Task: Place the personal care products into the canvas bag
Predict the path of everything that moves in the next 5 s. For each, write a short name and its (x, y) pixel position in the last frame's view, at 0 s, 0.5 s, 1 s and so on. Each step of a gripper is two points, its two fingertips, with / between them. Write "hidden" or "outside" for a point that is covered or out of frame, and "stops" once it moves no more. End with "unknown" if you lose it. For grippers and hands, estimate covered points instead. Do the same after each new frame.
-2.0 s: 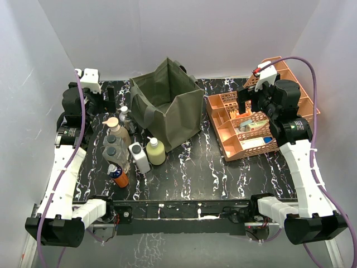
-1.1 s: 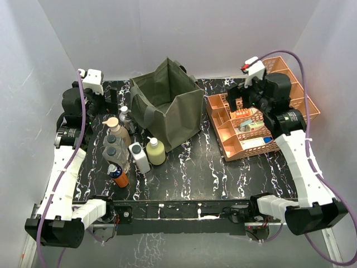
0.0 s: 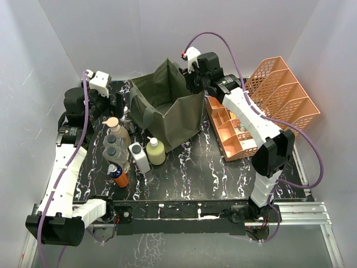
olive green canvas bag: (168, 107) (176, 114) (183, 121) (186, 123) stops
beige pump bottle: (119, 133) (119, 133) (119, 133) (119, 133) (119, 133) (118, 129) (116, 124) (111, 107) (116, 80) (139, 68) (177, 84)
robot's left gripper: (104, 94)/(125, 101) (112, 102)/(131, 112) (116, 111)/(133, 122) (101, 109)/(120, 118) (105, 117)/(122, 126) (111, 123)/(121, 132) (112, 123)/(118, 129) (101, 91)/(111, 96) (96, 54)/(108, 58) (118, 43)/(127, 46) (161, 54)/(169, 60)
robot's right gripper: (187, 87)/(191, 85) (200, 98)/(201, 97) (207, 111)/(210, 110) (203, 108)/(220, 97) (187, 109)/(199, 91) (187, 112)/(198, 94) (188, 118)/(199, 100) (195, 113)/(207, 96) (200, 110)/(213, 94) (206, 106)/(221, 91) (212, 107)/(228, 94)

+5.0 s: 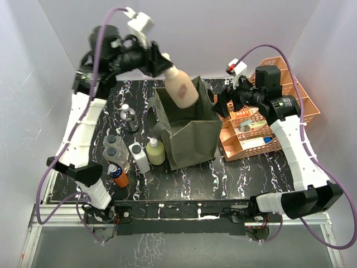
beige pump bottle: (180, 85) (177, 113) (176, 118) (175, 122) stops
robot's left gripper: (164, 57)/(172, 62) (175, 90)/(182, 97) (175, 96)/(181, 103) (174, 105)/(179, 113) (174, 107)/(178, 115) (175, 107)/(180, 114) (176, 104)/(184, 118) (177, 96)/(188, 113) (176, 81)/(187, 101) (104, 84)/(127, 94) (113, 101)/(131, 109)
robot's right gripper: (213, 107)/(228, 94) (217, 107)/(233, 94) (206, 109)/(217, 100) (212, 107)/(214, 106) (212, 108)/(214, 106) (209, 110)/(217, 104) (206, 111)/(219, 101) (206, 112)/(220, 101) (207, 113)/(220, 101) (209, 111)/(223, 99) (210, 110)/(224, 98)

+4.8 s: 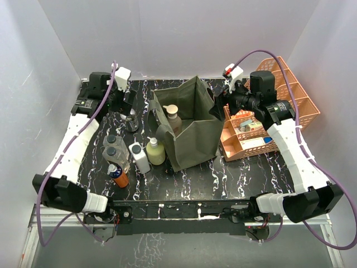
shiny silver bottle with white cap: (128, 119) (128, 119) (128, 119) (129, 119) (128, 119) (116, 88) (140, 75) (171, 92) (191, 107) (189, 113) (188, 117)
robot's left gripper: (110, 98)/(129, 106) (118, 108)/(133, 115) (123, 108)/(132, 112) (124, 110)/(131, 112) (124, 110)/(129, 112) (108, 75)/(115, 77) (133, 51)/(139, 54) (187, 70)/(191, 74) (194, 89)/(198, 93) (194, 102)/(196, 107) (186, 107)/(189, 112)
robot's right gripper: (210, 110)/(224, 99) (211, 111)/(225, 98) (210, 112)/(225, 100) (210, 113)/(224, 101) (210, 113)/(224, 101) (210, 113)/(223, 102) (208, 113)/(222, 101) (209, 112)/(222, 101) (216, 111)/(219, 108) stops

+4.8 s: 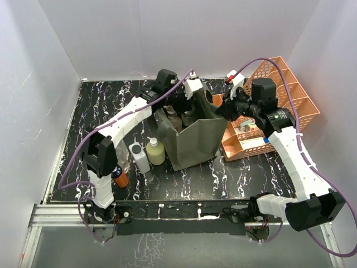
robot's left gripper: (189, 103)/(191, 108) (187, 106)/(189, 111) (186, 106)/(189, 111) (185, 104)/(190, 111) (187, 101)/(193, 112) (172, 82)/(180, 99) (135, 129)/(141, 148) (133, 135)/(134, 157) (139, 142)/(134, 162) (139, 151)/(137, 161) (142, 155)/(141, 164)
robot's right gripper: (216, 110)/(218, 109) (217, 110)/(218, 109) (215, 112)/(220, 107) (213, 112)/(220, 105) (212, 112)/(221, 104) (211, 113)/(224, 101) stops

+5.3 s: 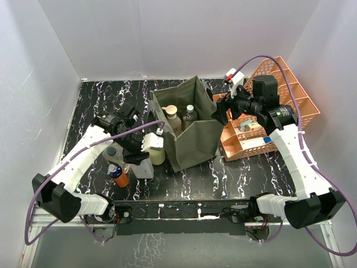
white rectangular bottle with dark cap: (141, 165) (146, 140) (155, 104) (177, 89) (191, 96) (195, 107) (196, 115) (197, 116) (198, 118) hidden hidden
robot's left gripper: (141, 154)/(140, 164) (136, 133)/(136, 146) (148, 85)/(153, 96) (175, 77)/(182, 83) (183, 82)/(192, 85) (191, 96)/(200, 98) (189, 99)/(199, 99) (189, 97)/(198, 95) (194, 96)/(204, 96) (196, 99)/(206, 100) (193, 103)/(203, 102)
robot's right gripper: (212, 114)/(225, 102) (210, 109)/(222, 96) (209, 114)/(220, 102) (210, 113)/(219, 104) (209, 114)/(218, 105) (208, 114)/(216, 106) (210, 113)/(211, 111) (211, 112)/(212, 111) (212, 110)/(214, 108) stops

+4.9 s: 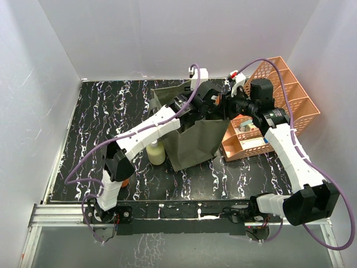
robot's left gripper: (194, 102)/(204, 102) (192, 103)/(202, 102) (192, 107)/(201, 106) (190, 111)/(199, 111) (191, 111)/(200, 111) (192, 112)/(201, 112) (193, 112)/(205, 112) (193, 111)/(207, 112) (191, 102)/(209, 105) (190, 88)/(208, 97) (145, 75)/(163, 94)

